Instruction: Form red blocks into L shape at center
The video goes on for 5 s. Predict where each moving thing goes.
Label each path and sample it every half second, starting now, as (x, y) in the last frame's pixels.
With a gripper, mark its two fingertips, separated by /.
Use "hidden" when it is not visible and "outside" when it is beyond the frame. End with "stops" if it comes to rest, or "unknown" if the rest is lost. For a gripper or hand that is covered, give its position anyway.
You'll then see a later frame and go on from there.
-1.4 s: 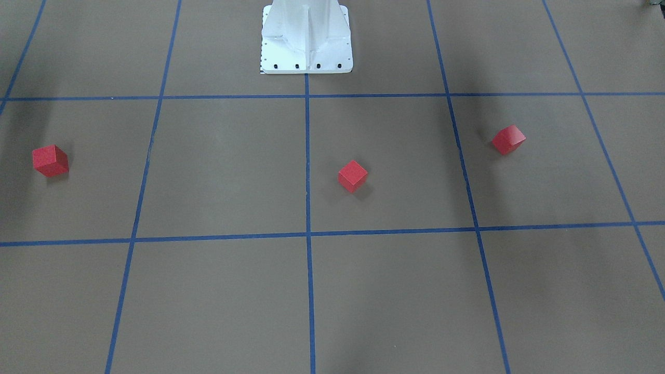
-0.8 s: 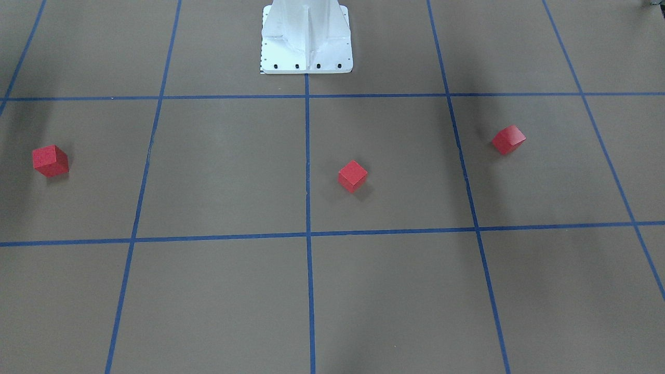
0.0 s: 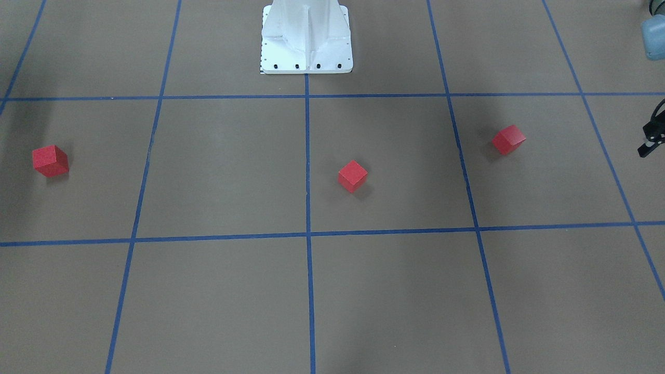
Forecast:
red cube: (352, 176) (352, 176) (352, 176) (352, 176) (352, 176) (352, 176) (351, 176) (346, 174) (338, 180) (325, 194) (311, 209)
robot's left gripper: outside/(640, 155) (573, 182)/(536, 183) (461, 170)/(428, 183) (398, 162)/(368, 178) (372, 166)/(343, 183) (369, 165)/(340, 181) (369, 171)/(341, 187) (359, 174)/(343, 183) (344, 181)/(324, 187) (320, 208)/(299, 209) (322, 213)/(300, 213)

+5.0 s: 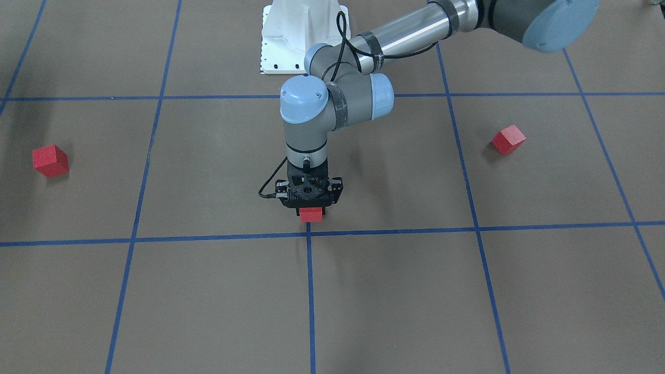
red cube: (50, 161) (50, 161) (50, 161) (50, 161) (50, 161) (50, 161) (50, 161) (50, 161) (50, 161) (82, 159) (179, 153)
robot's left gripper: (322, 213)/(300, 213) (320, 212)/(298, 212) (322, 210)/(295, 211) (325, 208)/(287, 209) (354, 205)/(309, 208) (406, 190)/(361, 192) (412, 189)/(366, 190) (416, 190)/(370, 191) (423, 189)/(378, 191) (486, 172)/(441, 172) (561, 144)/(517, 142)
robot's right gripper: outside outside outside outside outside (53, 154)/(12, 170) (60, 150)/(21, 165) (66, 153)/(30, 166) (62, 156)/(40, 164) (93, 145)/(70, 155) (222, 130)/(201, 139)

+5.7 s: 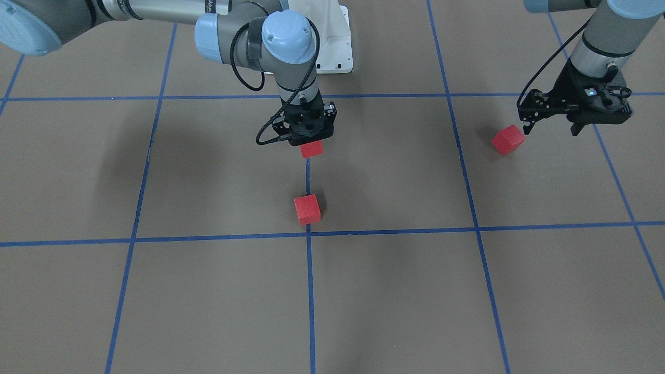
red cube: (311, 145) (308, 160) (305, 175) (302, 189) (304, 191) (305, 192) stops
robot's right gripper: (319, 138)/(298, 144) (319, 163)/(299, 167) (309, 182)/(288, 185) (312, 185)/(292, 188) (319, 189)/(298, 191) (319, 189)/(298, 192) (318, 190)/(297, 192) (316, 191)/(295, 193) (317, 192)/(293, 195) (323, 193)/(287, 197) (322, 195)/(282, 200)

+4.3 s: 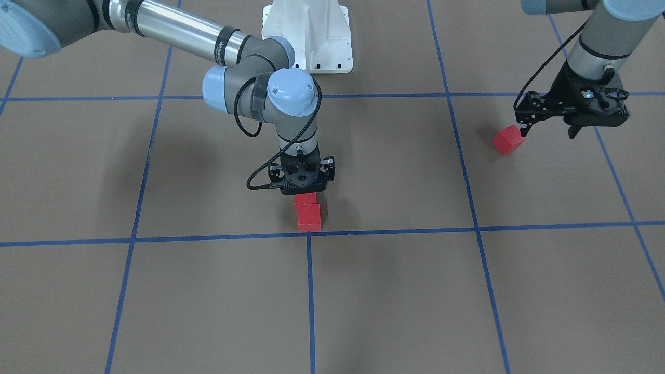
red cube: (508, 139) (508, 139) (508, 139) (508, 139) (508, 139) (508, 139) (509, 140) (496, 146) (455, 175) (390, 219) (361, 227)
robot's left gripper: (568, 136)/(524, 135) (566, 134)/(524, 136) (551, 128)/(516, 136) (529, 124)/(497, 134) (530, 131)/(499, 141) (527, 135)/(497, 145) (521, 139)/(496, 147) (510, 140)/(492, 146) (453, 176)/(439, 190) (394, 218)/(387, 238) (366, 227)/(364, 248)
robot's right gripper: (323, 192)/(288, 196) (324, 196)/(286, 200) (310, 193)/(270, 198) (304, 192)/(263, 197) (301, 194)/(261, 198) (299, 194)/(258, 199) (296, 195)/(256, 199) (293, 192)/(252, 197) (251, 192)/(210, 197) (201, 193)/(159, 201) (197, 186)/(156, 196)

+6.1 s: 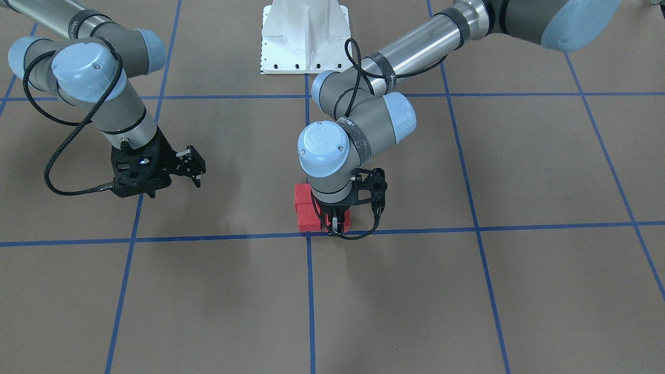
robot's left gripper: (341, 210)/(340, 230) (338, 206)/(337, 226) (337, 207)/(336, 226) (336, 207)/(335, 227) (335, 207)/(334, 227) (334, 207)/(333, 227) (335, 205)/(332, 229) (340, 199)/(336, 234) (379, 173)/(367, 209) (508, 146)/(477, 169) (641, 148)/(597, 157)
robot's right gripper: (197, 186)/(155, 196) (198, 186)/(156, 196) (198, 187)/(156, 196) (197, 187)/(155, 196) (197, 187)/(155, 196) (197, 187)/(155, 197) (196, 188)/(154, 197) (197, 188)/(154, 197) (179, 190)/(134, 199) (74, 196)/(21, 208) outside

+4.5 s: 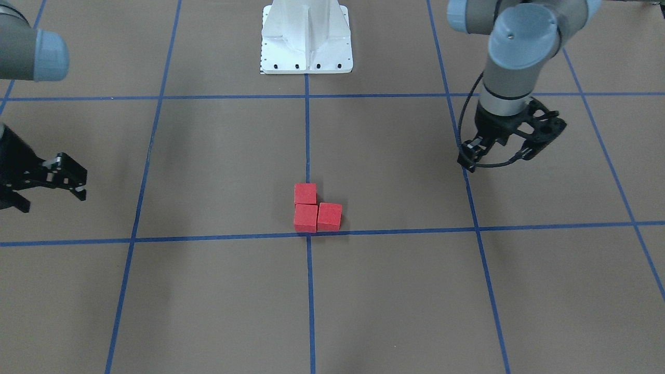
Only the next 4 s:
robot's left gripper: (499, 146)/(470, 169) (632, 148)/(588, 159) outside outside outside outside outside stops
robot's right gripper: (83, 196)/(31, 207) outside outside outside outside outside outside outside outside

